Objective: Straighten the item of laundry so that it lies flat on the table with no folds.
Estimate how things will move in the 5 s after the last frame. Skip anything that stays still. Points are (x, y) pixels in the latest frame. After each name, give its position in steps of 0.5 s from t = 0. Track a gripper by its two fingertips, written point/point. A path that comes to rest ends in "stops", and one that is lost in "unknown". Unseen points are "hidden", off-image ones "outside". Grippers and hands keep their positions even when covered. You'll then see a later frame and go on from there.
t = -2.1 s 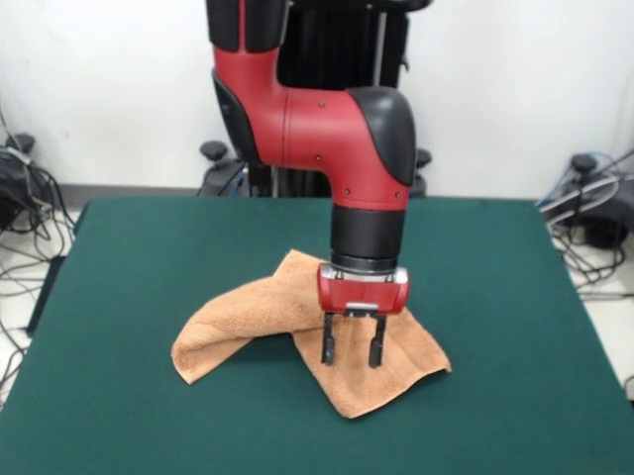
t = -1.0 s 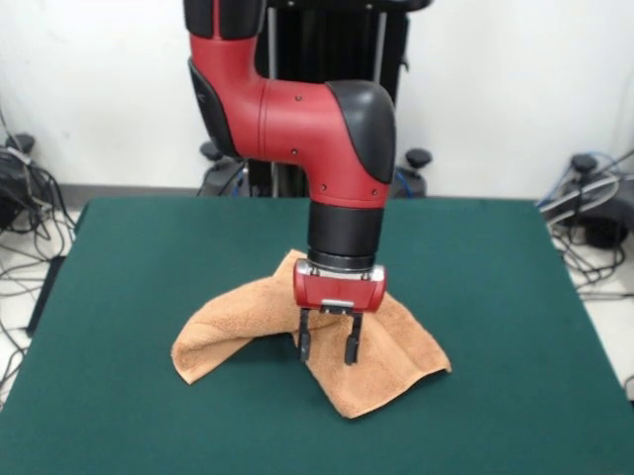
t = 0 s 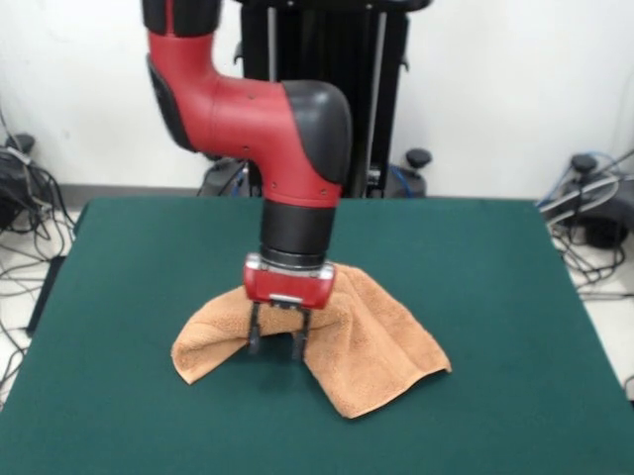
gripper: (300, 357)/(266, 353) (281, 354)/(248, 349) (312, 352)/(280, 349) (302, 363)/(270, 360) (290, 366)/(258, 363) (289, 366)/(257, 363) (275, 362)/(243, 359) (263, 355)/(231, 353) (260, 356)/(227, 353) (262, 355)/(230, 352) (253, 350)/(221, 348)

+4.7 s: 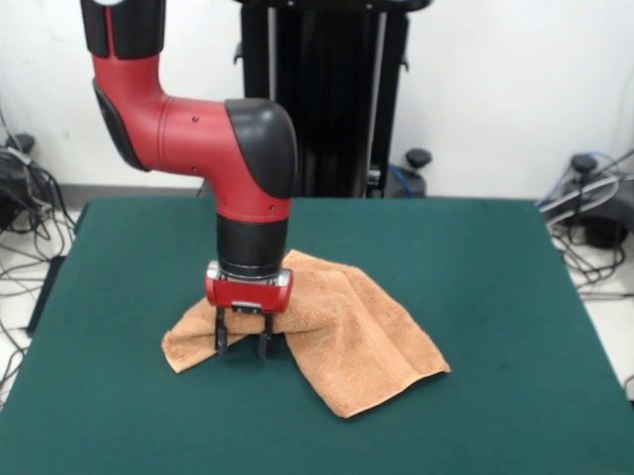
gripper: (260, 353)/(228, 351) (243, 347)/(211, 344) (230, 355)/(198, 353) (231, 357)/(199, 355) (232, 358)/(200, 357) (232, 358)/(200, 357) (233, 360)/(201, 359) (225, 374)/(191, 373) (194, 371)/(160, 368) stops

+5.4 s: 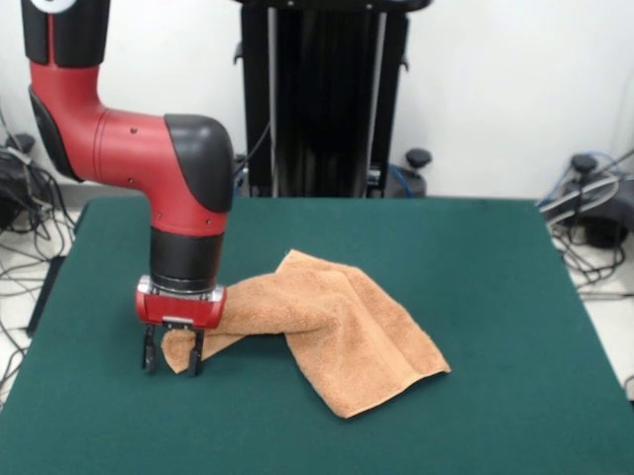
gripper: (190, 372)/(157, 369) (189, 372)/(156, 369) (187, 372)/(154, 368) (188, 369)/(155, 366) (199, 342)/(167, 339) (202, 335)/(170, 332) (208, 334)/(177, 331) (207, 334)/(176, 331) (207, 334)/(176, 331) (204, 334)/(181, 332) (190, 333)/(190, 333)

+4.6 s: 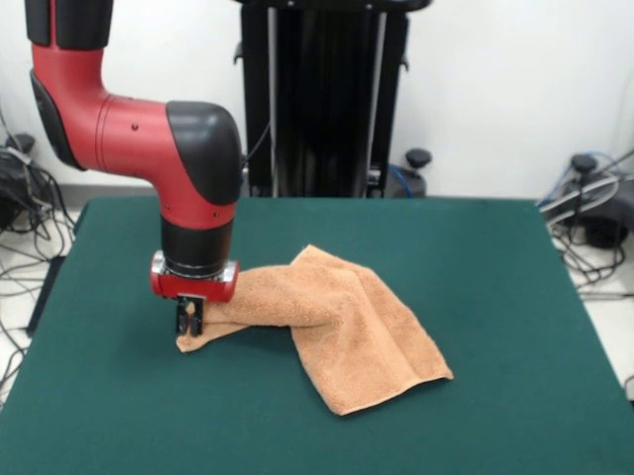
orange towel: (326, 325) (326, 325) (326, 325) (325, 326) (322, 328) (320, 328) (319, 329) (320, 326) (315, 322) (307, 323) (301, 324)
gripper: (193, 333)/(189, 333) (190, 333)/(190, 333) (190, 333)/(190, 333) (188, 340)/(188, 340) (185, 348)/(185, 348) (179, 354)/(179, 354) (178, 354)/(178, 354) (180, 348)/(180, 348) (175, 284)/(175, 284) (157, 296)/(157, 296) (148, 310)/(148, 310)

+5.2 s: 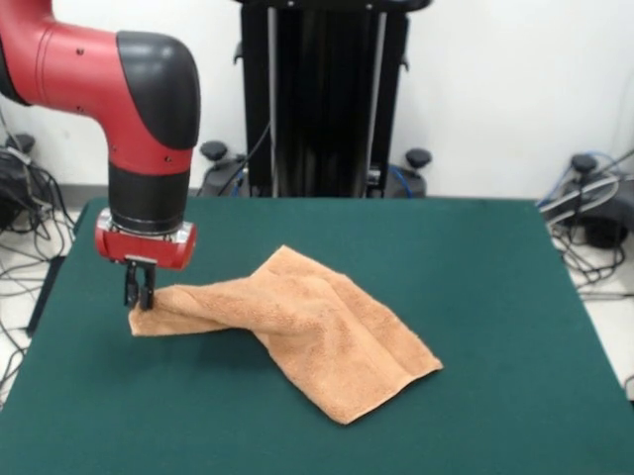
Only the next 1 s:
orange towel: (299, 324) (277, 324) (247, 323)
gripper: (141, 307)/(141, 307) (118, 294)/(118, 294) (87, 270)/(87, 270)

